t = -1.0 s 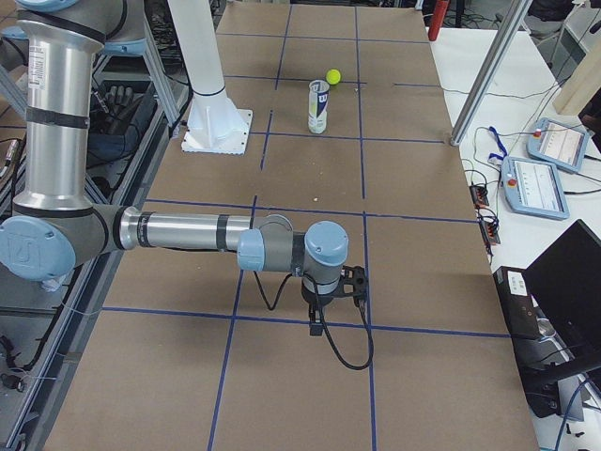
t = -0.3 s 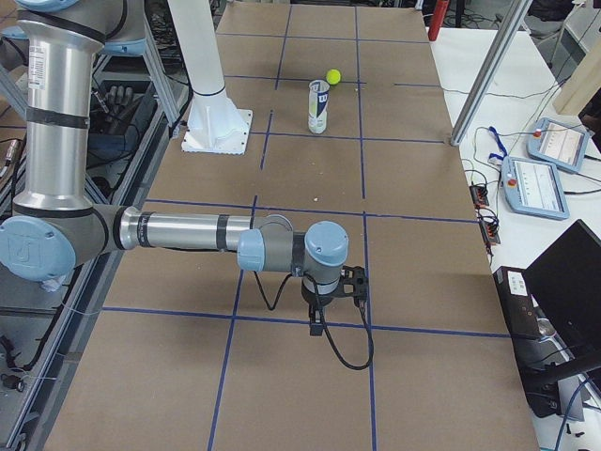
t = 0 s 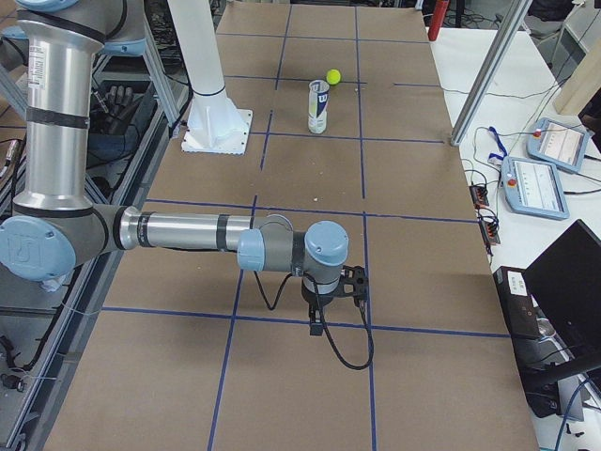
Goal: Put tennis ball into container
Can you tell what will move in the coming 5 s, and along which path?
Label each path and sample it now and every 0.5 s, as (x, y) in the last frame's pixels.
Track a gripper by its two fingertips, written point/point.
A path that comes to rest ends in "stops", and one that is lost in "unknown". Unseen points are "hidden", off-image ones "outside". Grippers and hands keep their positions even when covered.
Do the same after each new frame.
yellow tennis ball: (333, 77) (333, 77) (333, 77) (333, 77) (333, 77) (333, 77) (333, 77) (333, 77) (333, 77) (332, 68) (330, 57)
right gripper: outside outside (353, 10)/(352, 5) (345, 35)/(344, 30) (335, 65)/(334, 60) (334, 74)/(333, 68) (333, 80)/(333, 75) (333, 82)/(333, 76) (332, 84)/(333, 77) (331, 74)/(331, 67) (329, 63)/(328, 56)

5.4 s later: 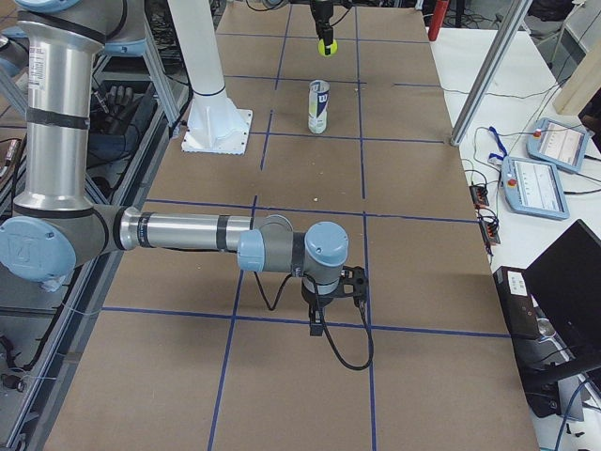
yellow tennis ball: (328, 47) (323, 67) (320, 83) (319, 90) stops
right gripper: (328, 54)/(326, 46) (324, 74)/(322, 66) (325, 78)/(317, 68) (325, 75)/(318, 64) (326, 67)/(322, 56) (336, 50)/(334, 40) (350, 28)/(348, 21) outside outside outside outside

